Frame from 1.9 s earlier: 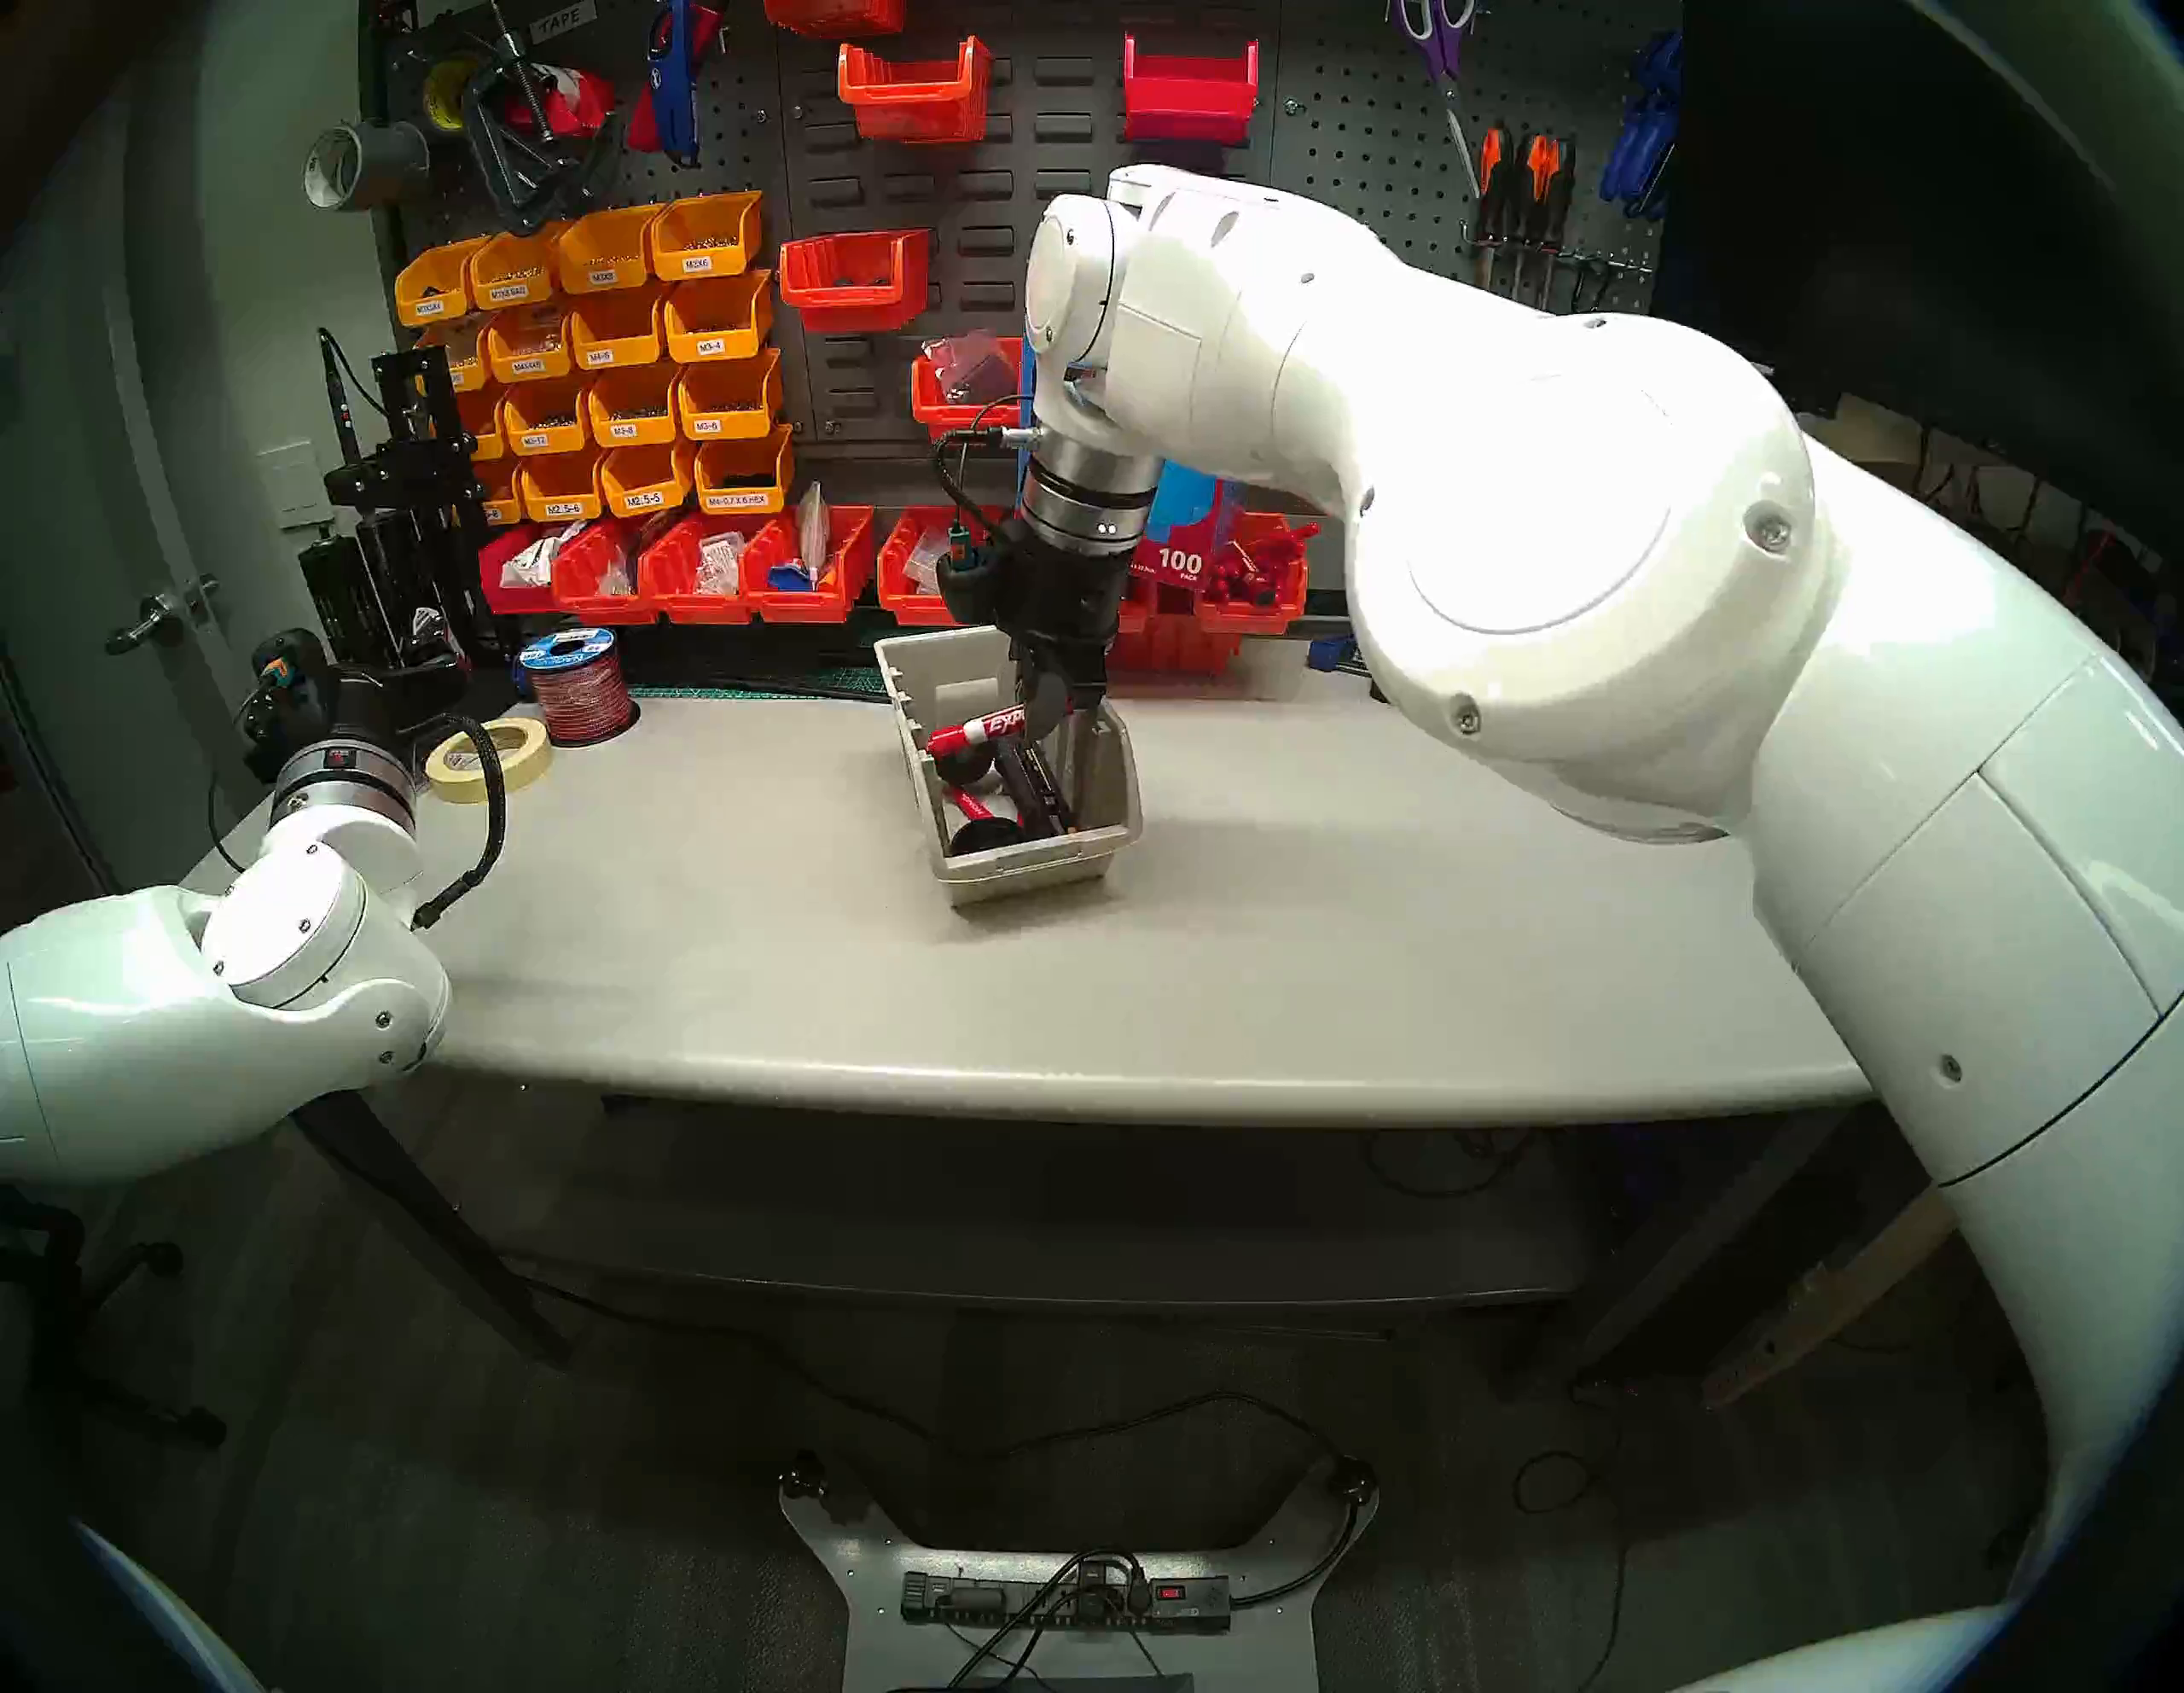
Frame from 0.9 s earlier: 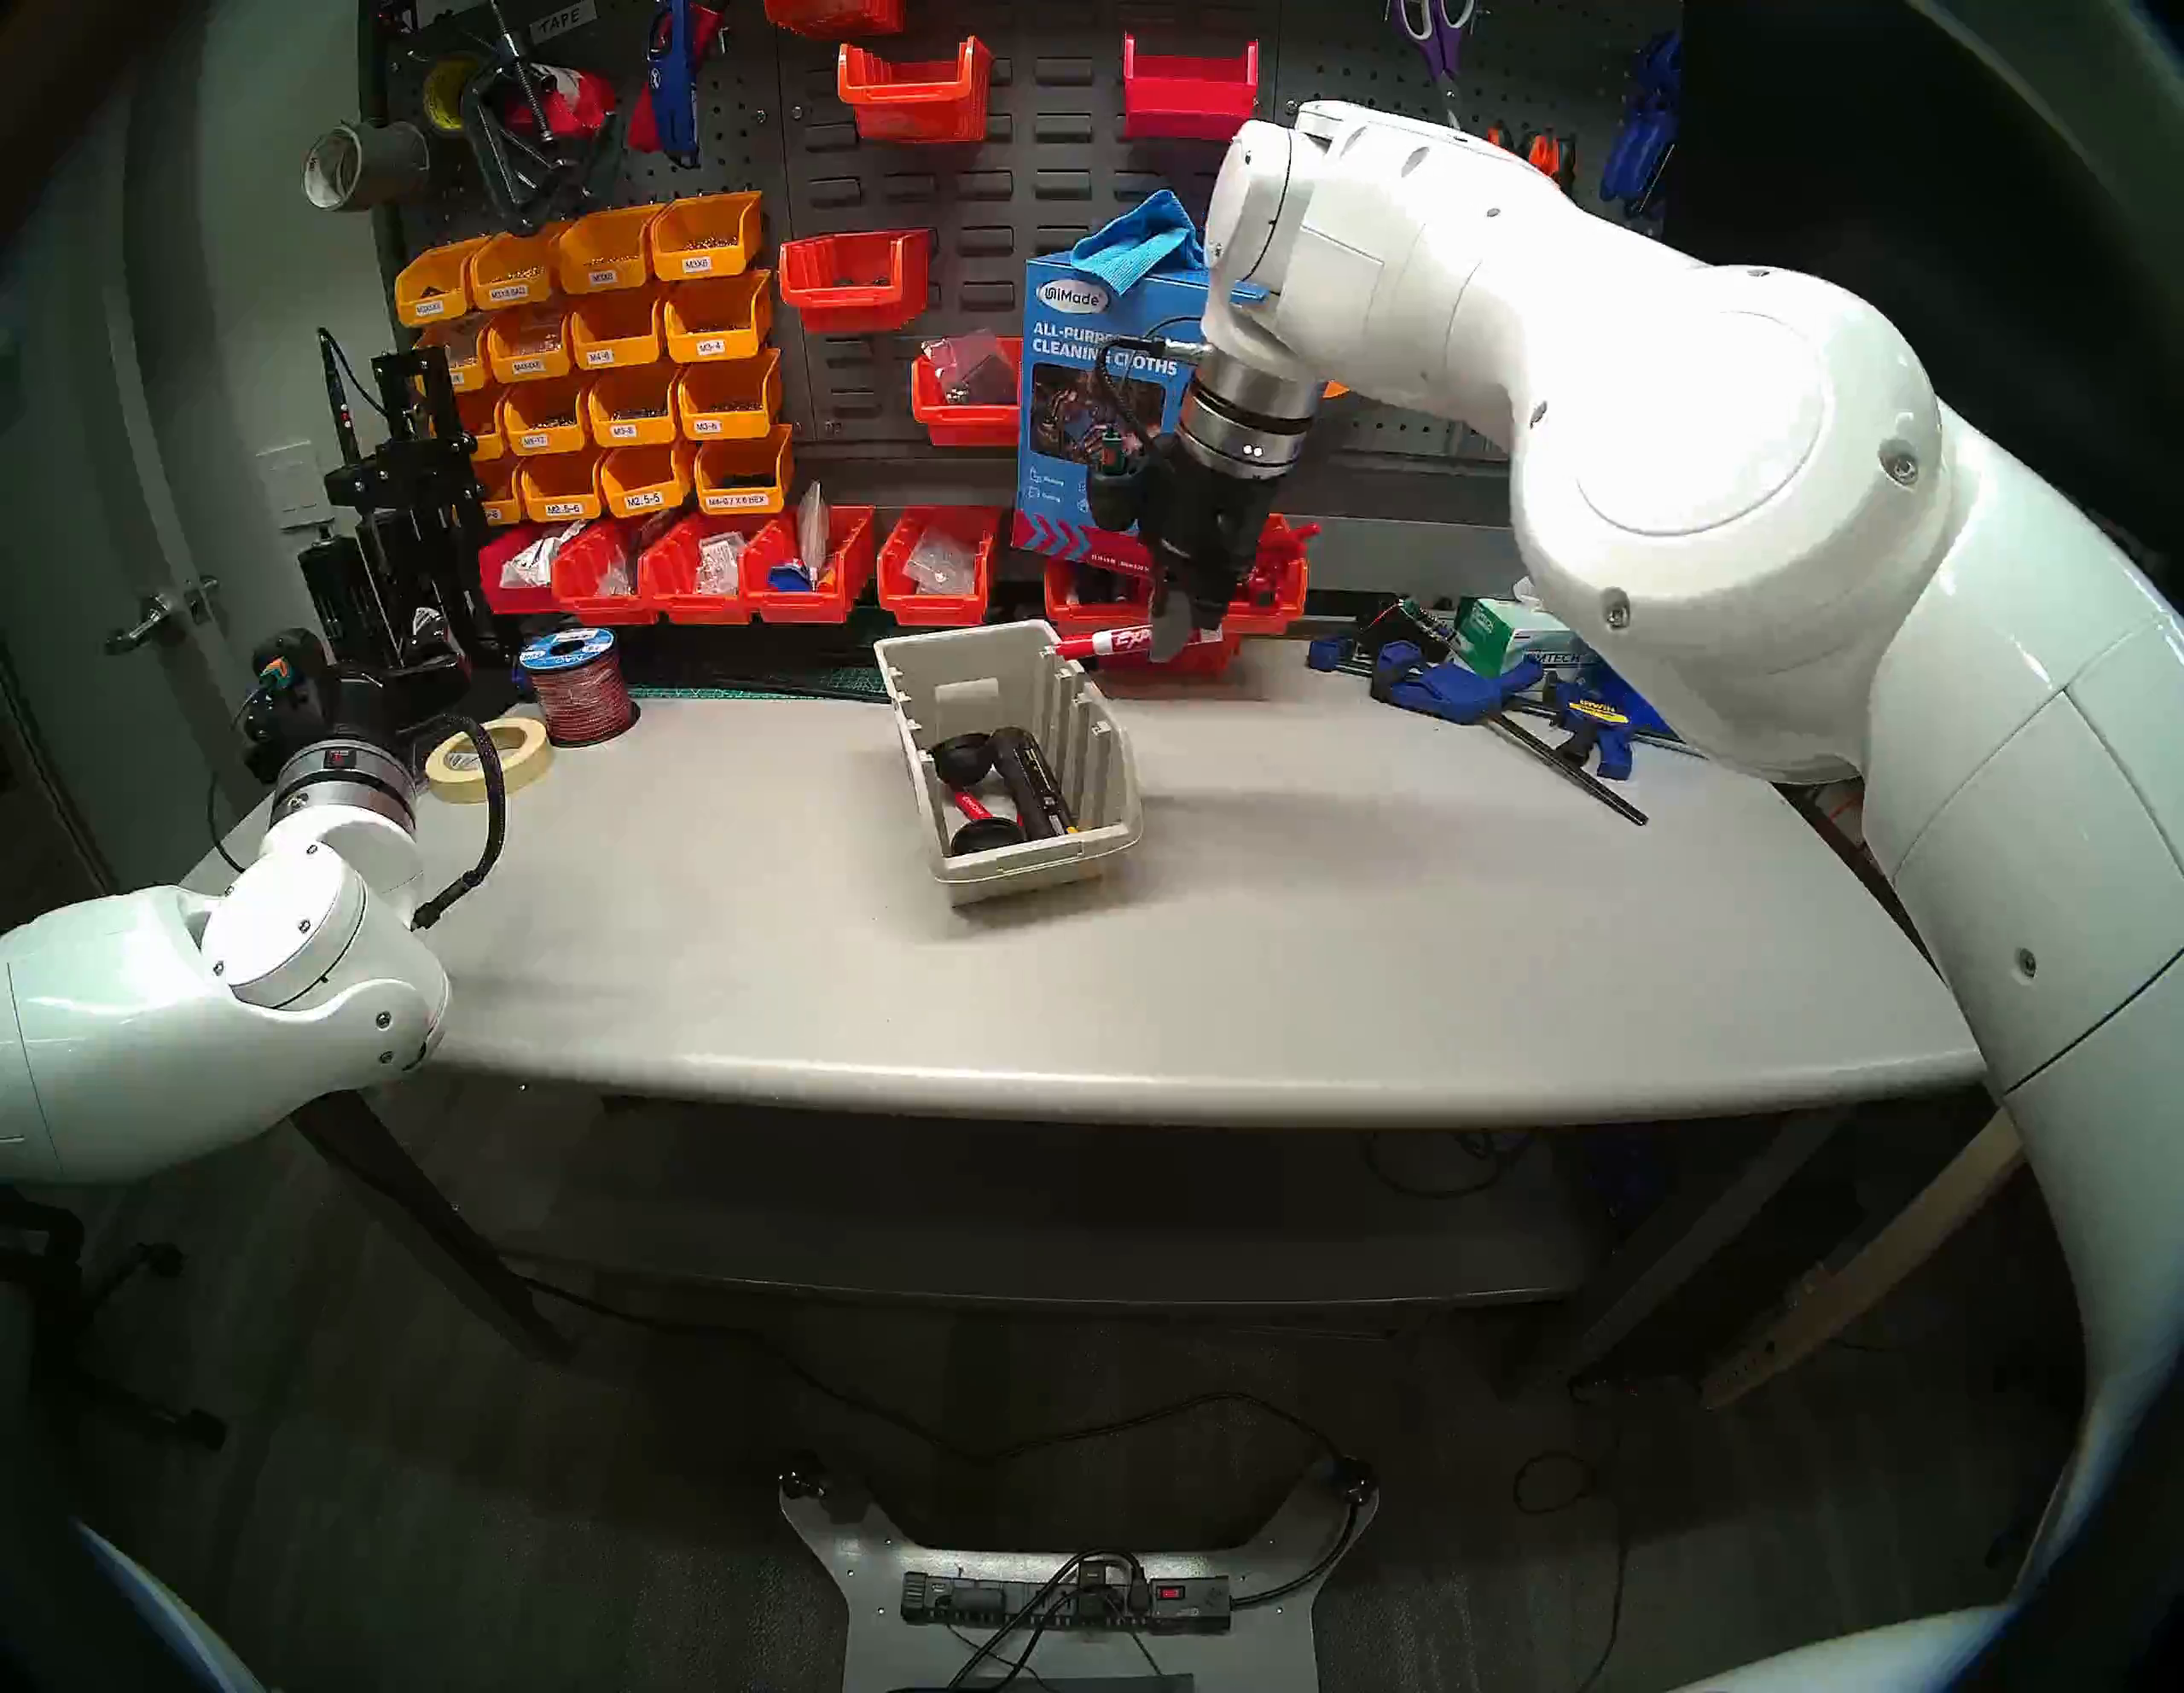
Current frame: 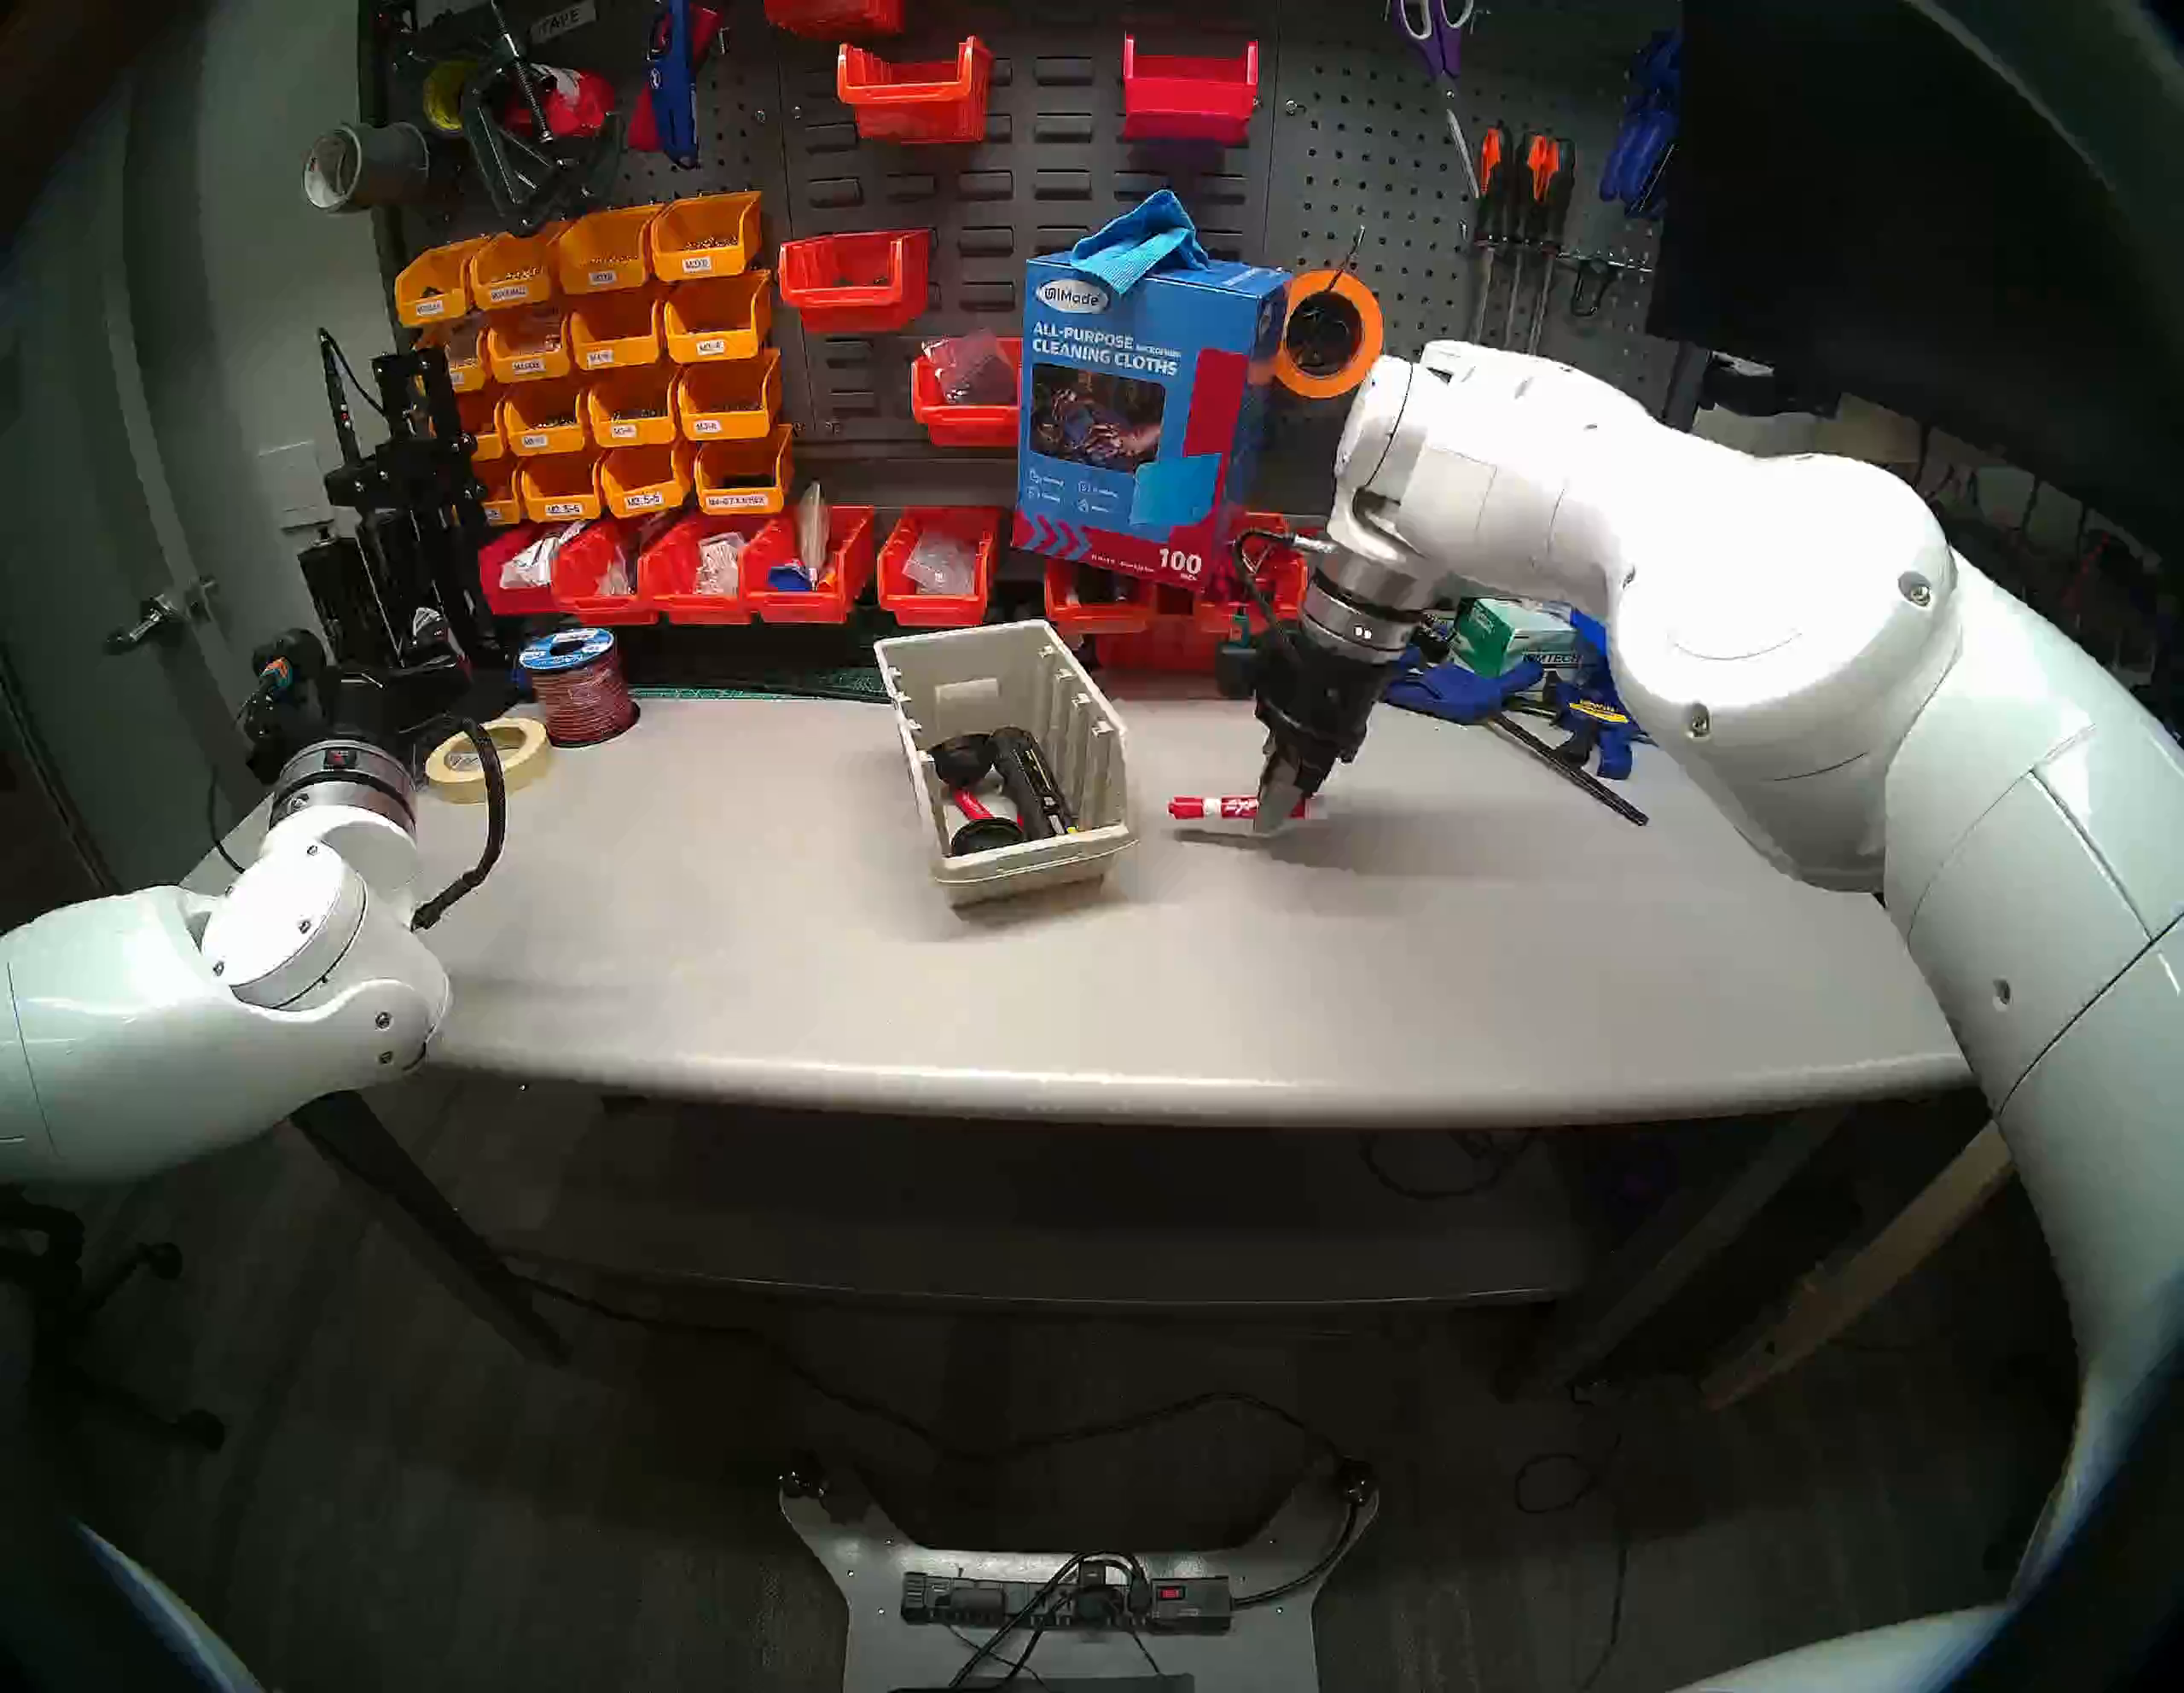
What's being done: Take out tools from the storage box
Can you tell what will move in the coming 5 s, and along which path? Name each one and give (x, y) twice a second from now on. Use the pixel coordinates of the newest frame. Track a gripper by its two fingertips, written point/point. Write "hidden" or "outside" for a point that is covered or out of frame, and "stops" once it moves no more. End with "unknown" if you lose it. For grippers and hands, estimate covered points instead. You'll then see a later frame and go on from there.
robot's right gripper: (1281, 795)/(1281, 797) (1289, 821)/(1289, 825) (1295, 815)/(1295, 845) (1301, 806)/(1300, 856) (1304, 802)/(1303, 858) (1276, 738)/(1273, 807) (1244, 647)/(1239, 727) (1133, 587)/(1122, 676) (1116, 569)/(1105, 659) (1088, 545)/(1080, 632) (1035, 572)/(1031, 656)

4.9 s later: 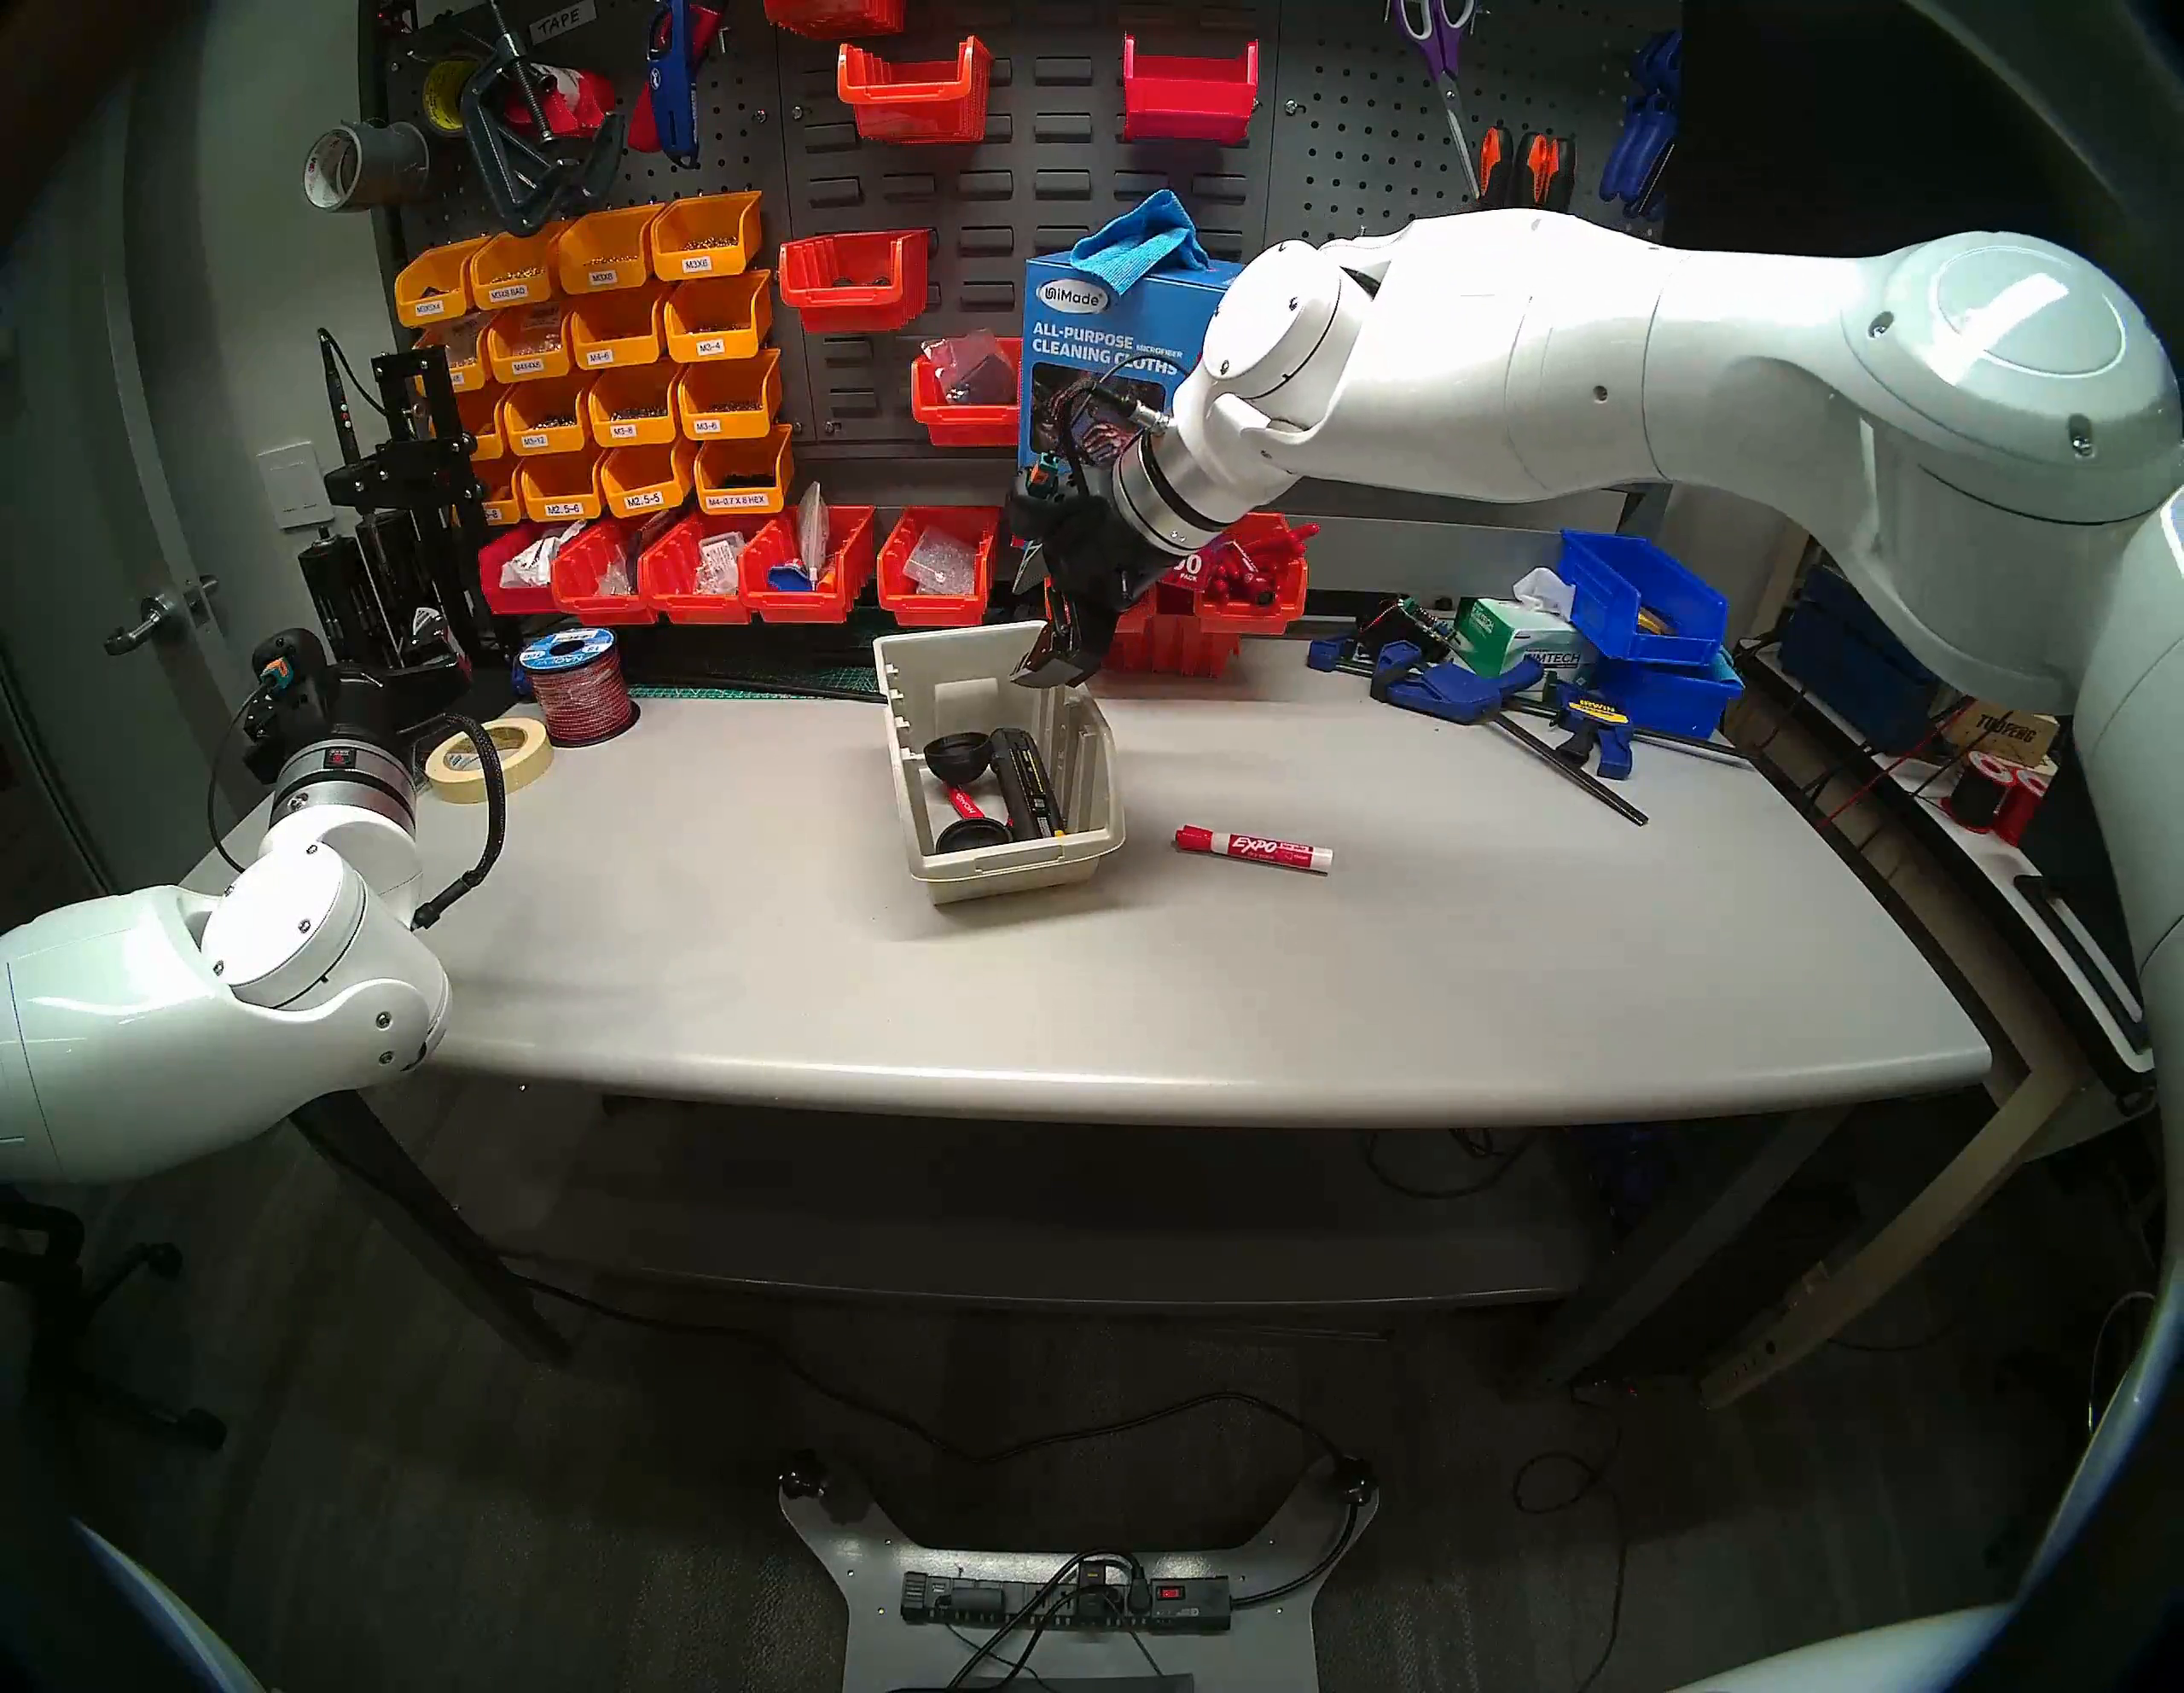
robot's right gripper: (1046, 565)/(1040, 651) (996, 612)/(992, 693) (979, 692)/(978, 767) (978, 716)/(978, 790) (965, 759)/(965, 772) (958, 760)/(958, 762) (970, 716)/(970, 718) (985, 709)/(986, 712) (1002, 697)/(1004, 722) (996, 674)/(999, 734) (982, 687)/(985, 736)

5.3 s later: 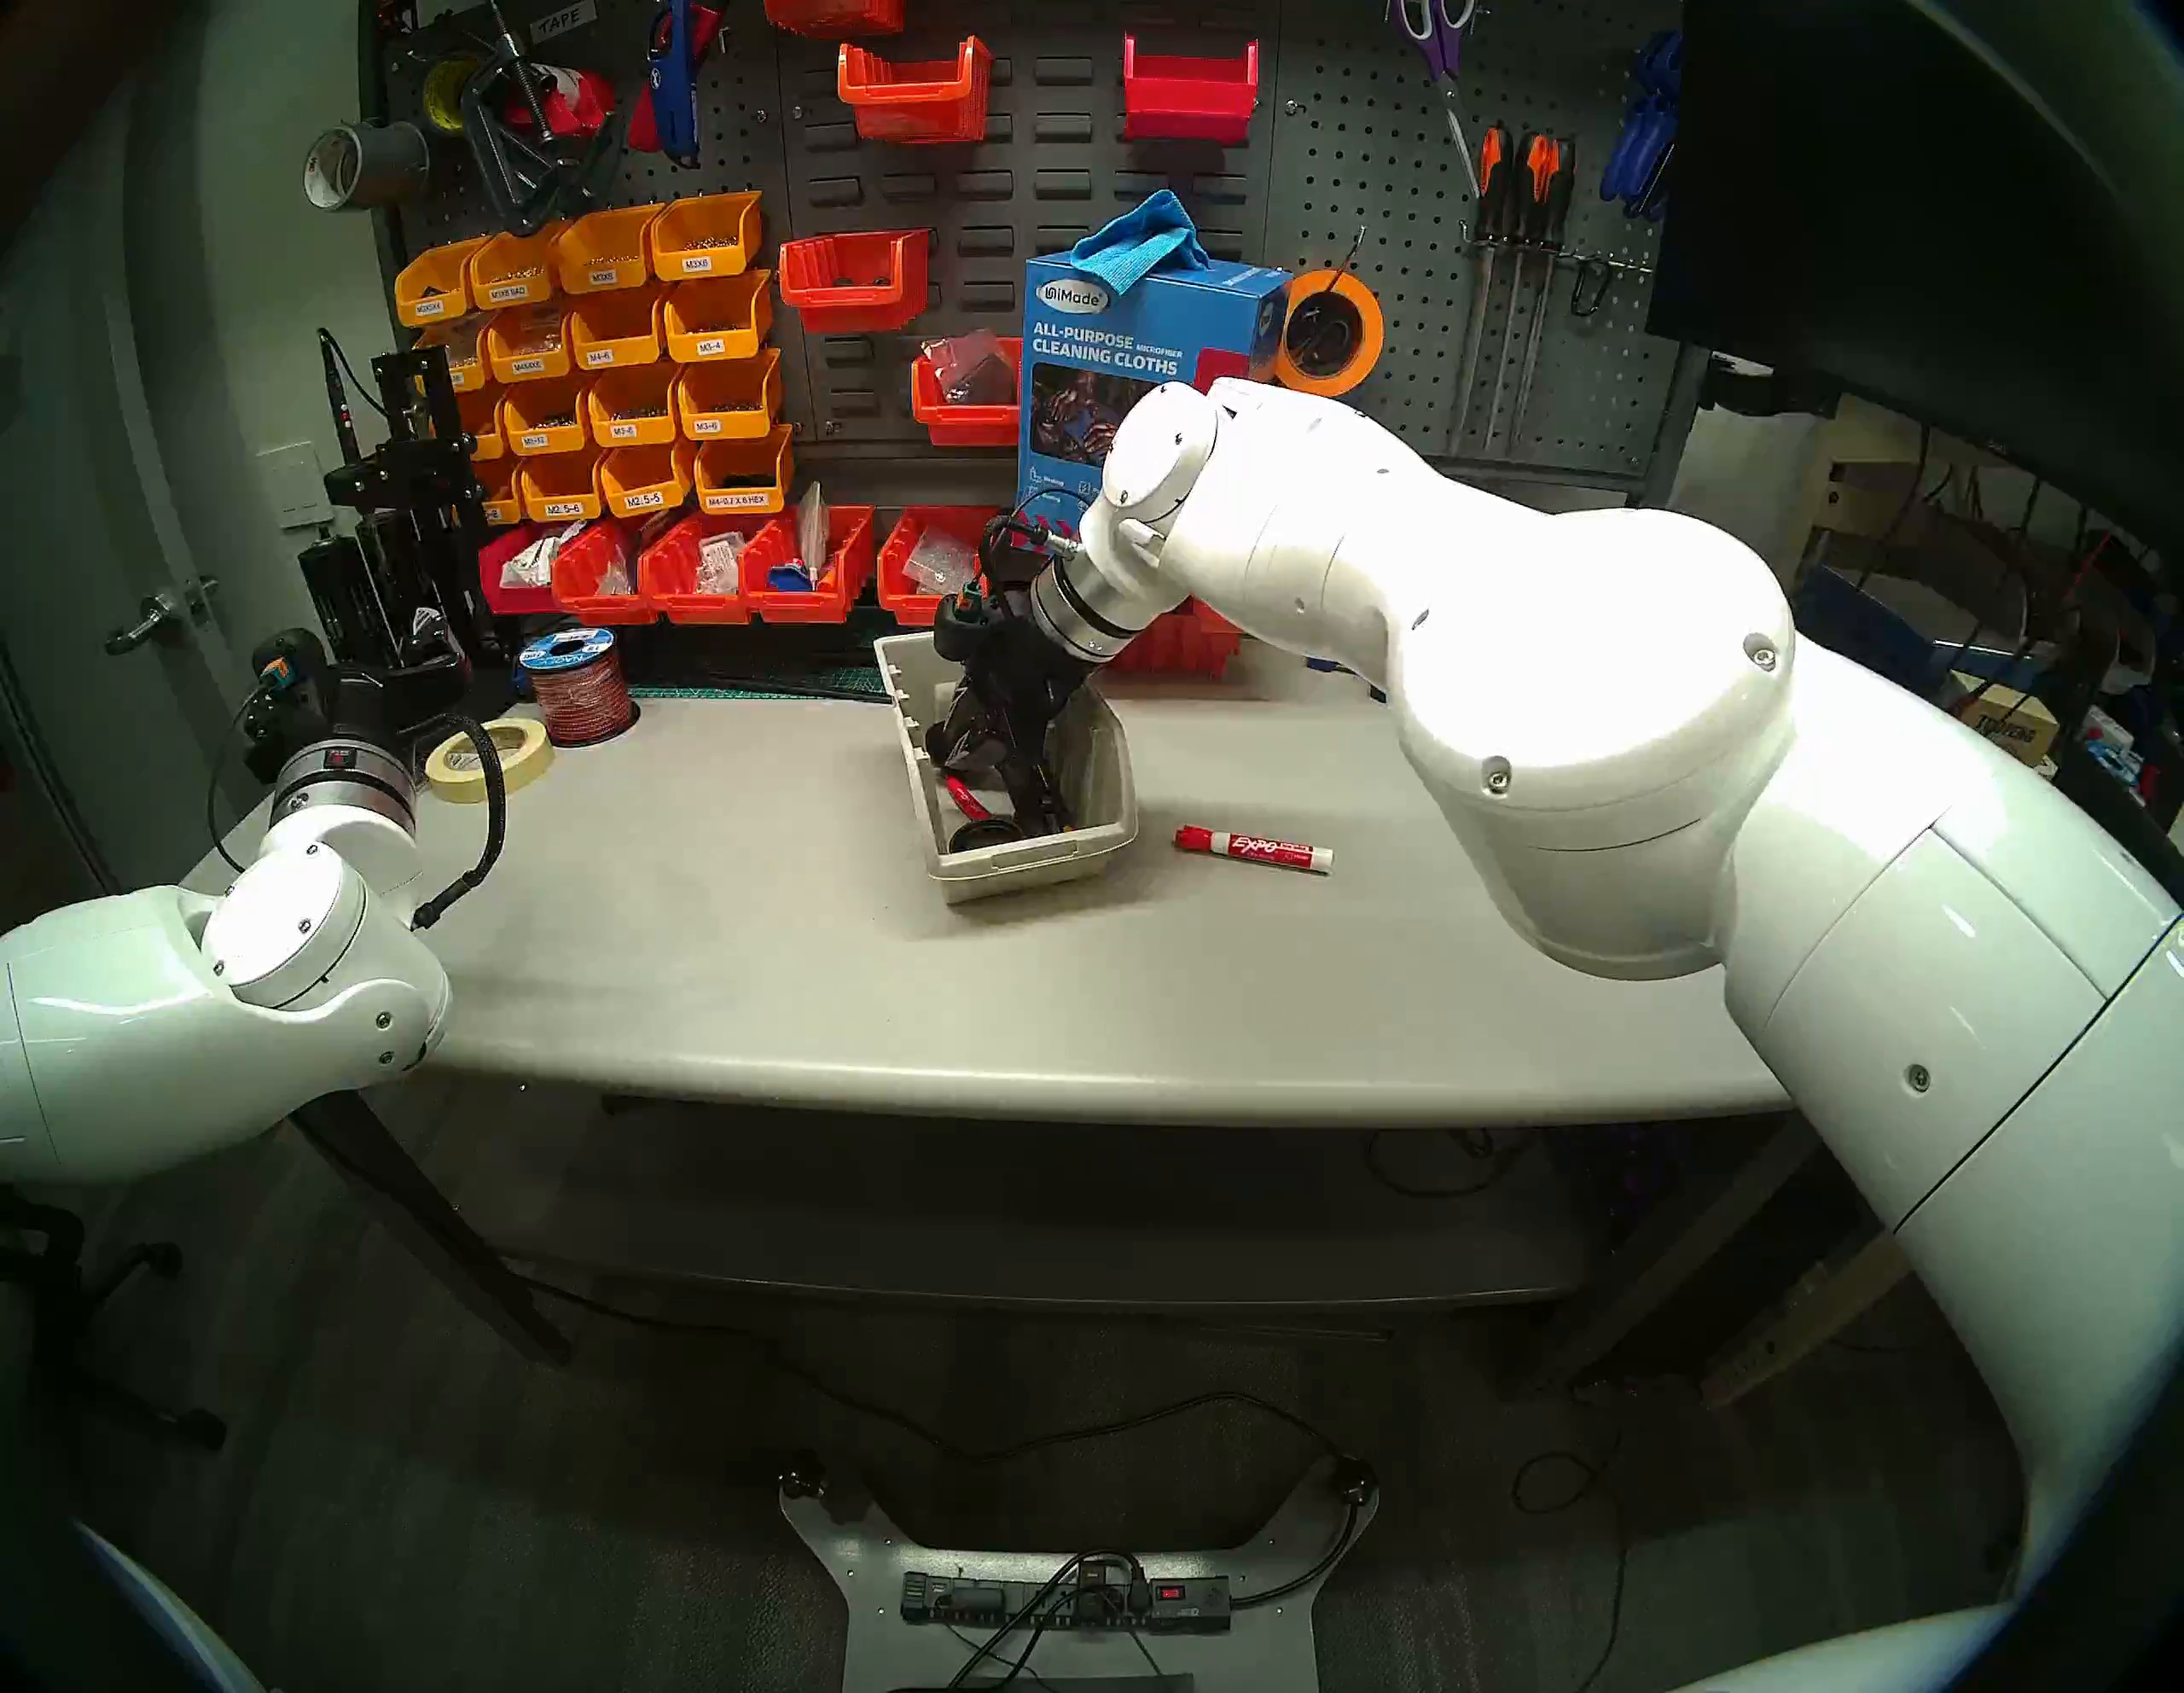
small black cup: (959, 744) (959, 744) (959, 744) (959, 744) (973, 741) (977, 736) (979, 731) (965, 722) (962, 698) (1014, 653) (1079, 604)
robot's right gripper: (973, 697)/(976, 743) (960, 716)/(960, 731) (952, 712)/(952, 715) (979, 704)/(980, 711) (992, 677)/(995, 740) (1003, 701)/(1005, 751) (989, 715)/(991, 747) (976, 729)/(977, 731) (984, 702)/(985, 704) (1009, 632)/(1009, 635) (1102, 576)/(1102, 579)

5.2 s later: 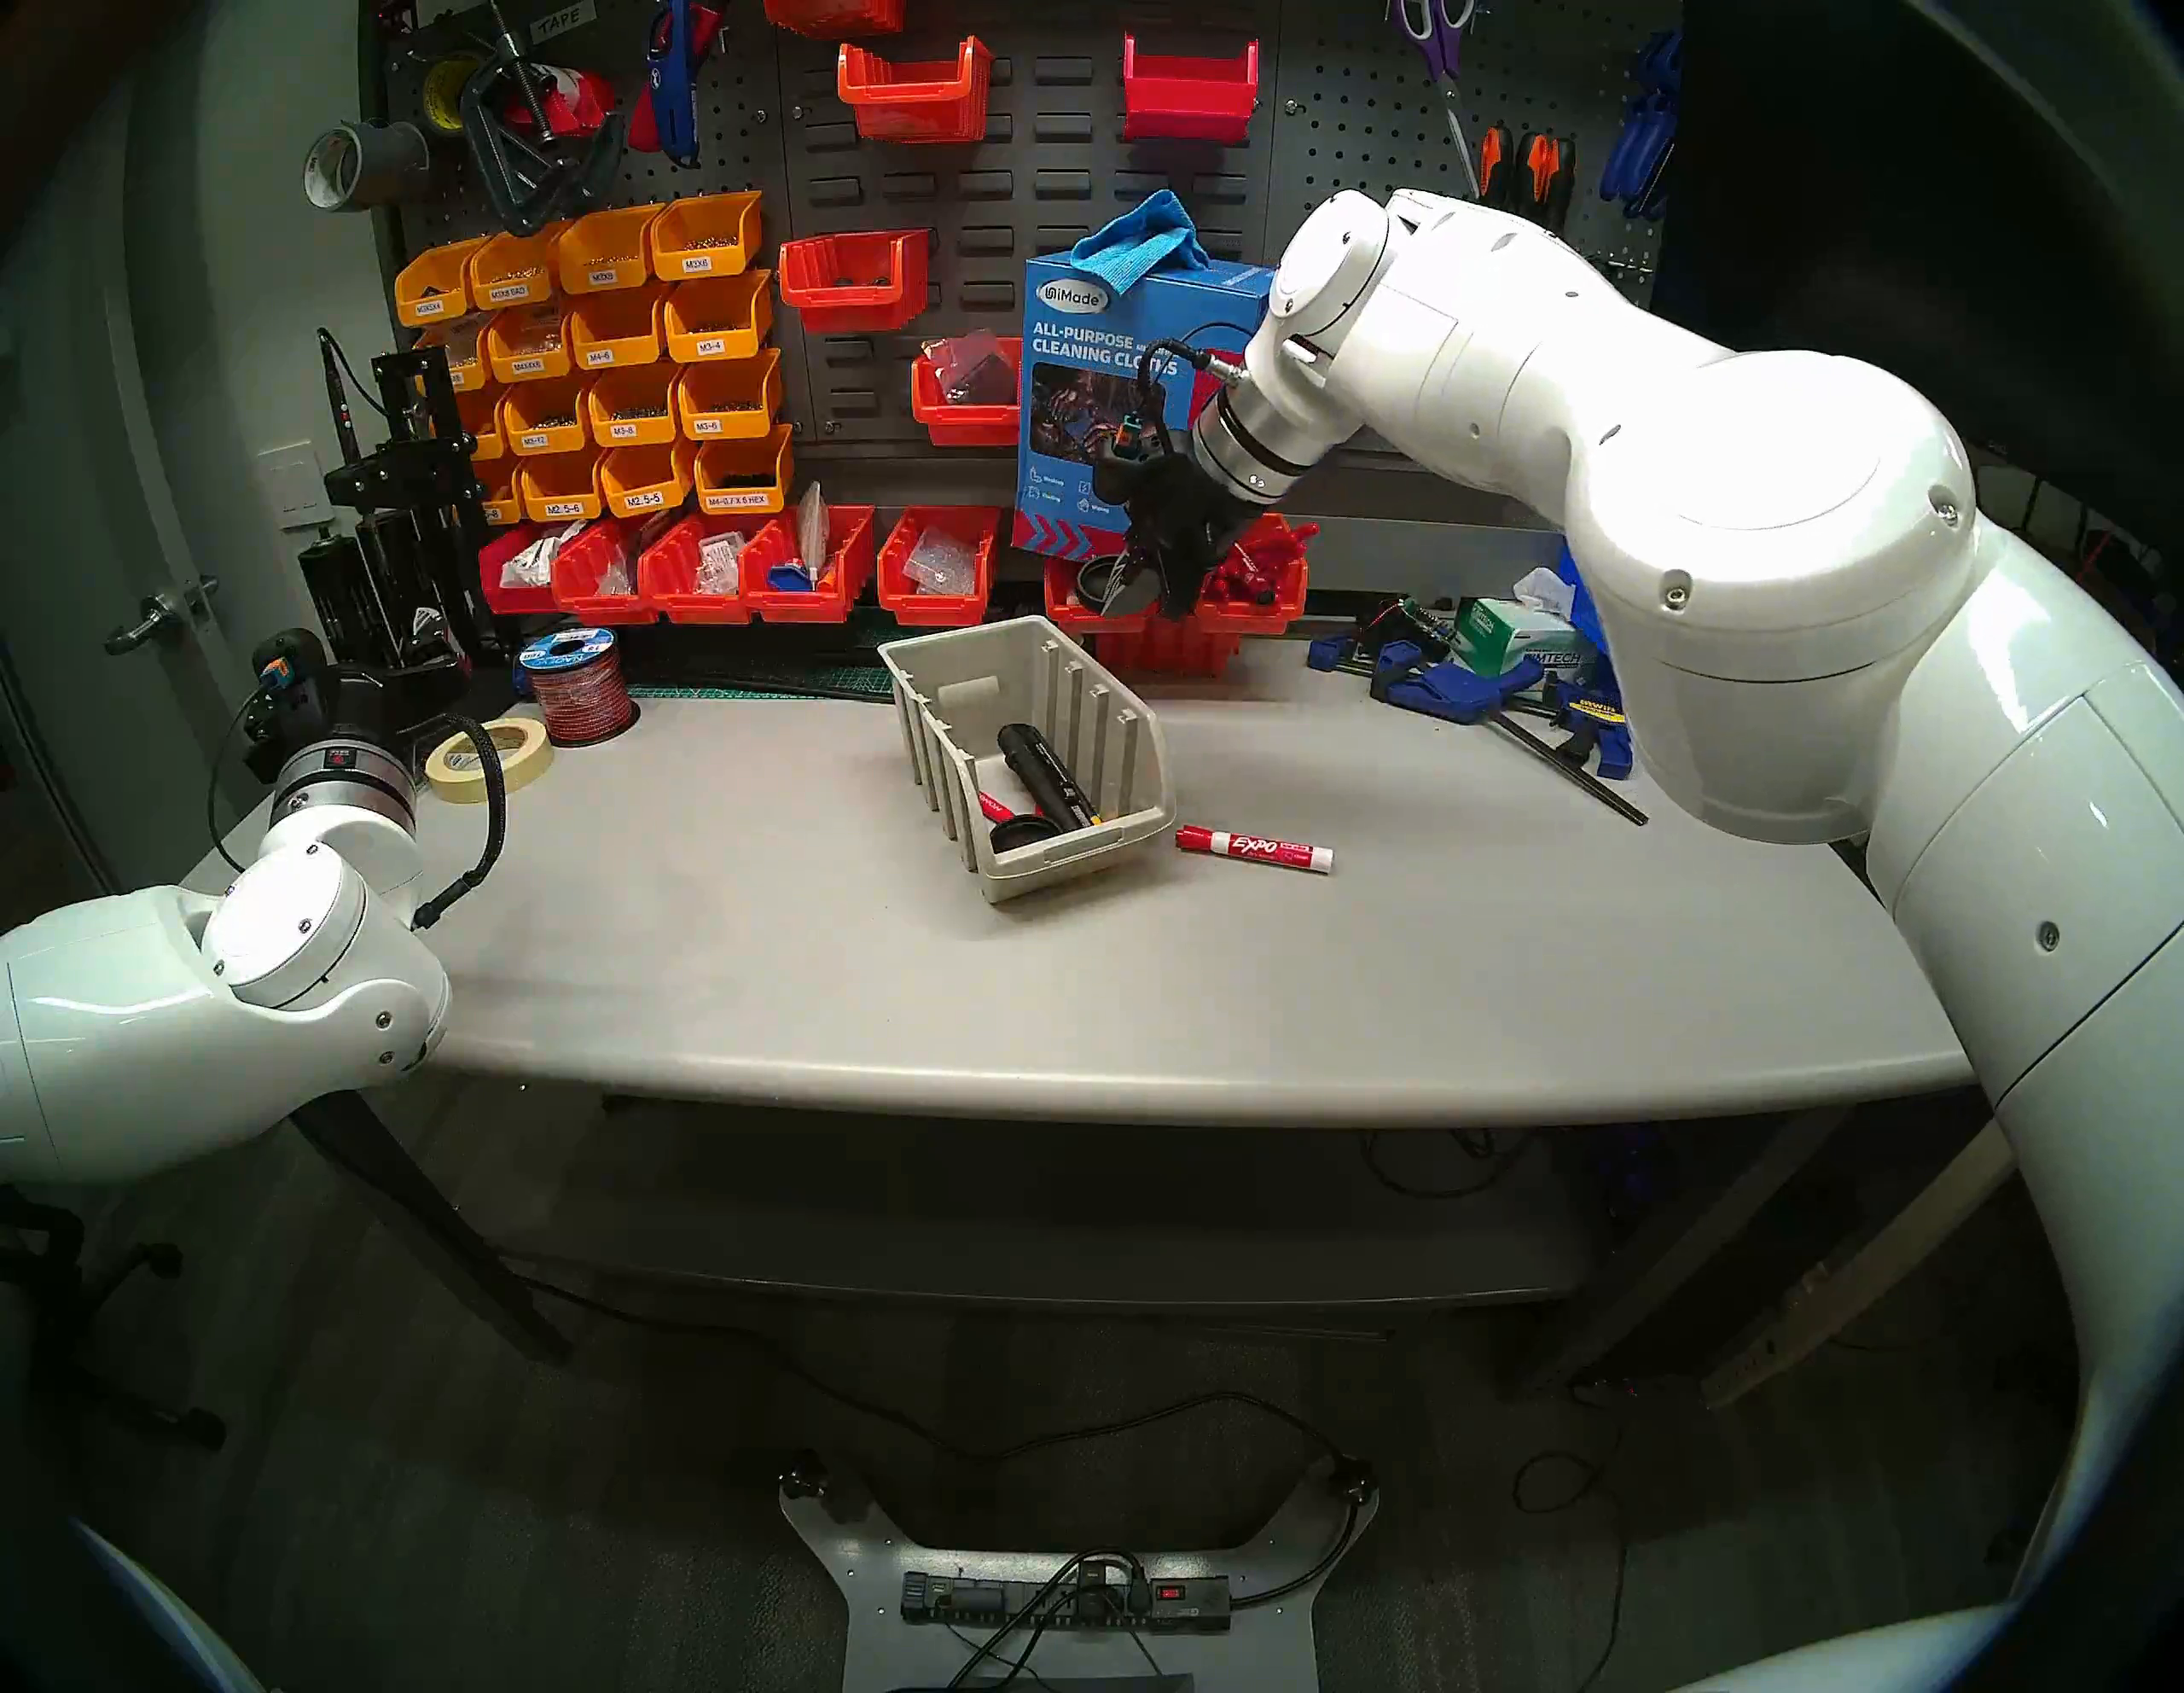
small black cup: (1106, 584) (1191, 669) (1232, 758) (1232, 771) stops
robot's right gripper: (1138, 579)/(1138, 581) (1216, 654)/(1215, 656) (1256, 739)/(1255, 740) (1258, 754)/(1257, 756) (1261, 742)/(1257, 758) (1267, 716)/(1255, 770) (1257, 638)/(1249, 699) (1187, 546)/(1185, 616) (1122, 507)/(1121, 580) (1085, 549)/(1083, 618) (1061, 629)/(1063, 696)

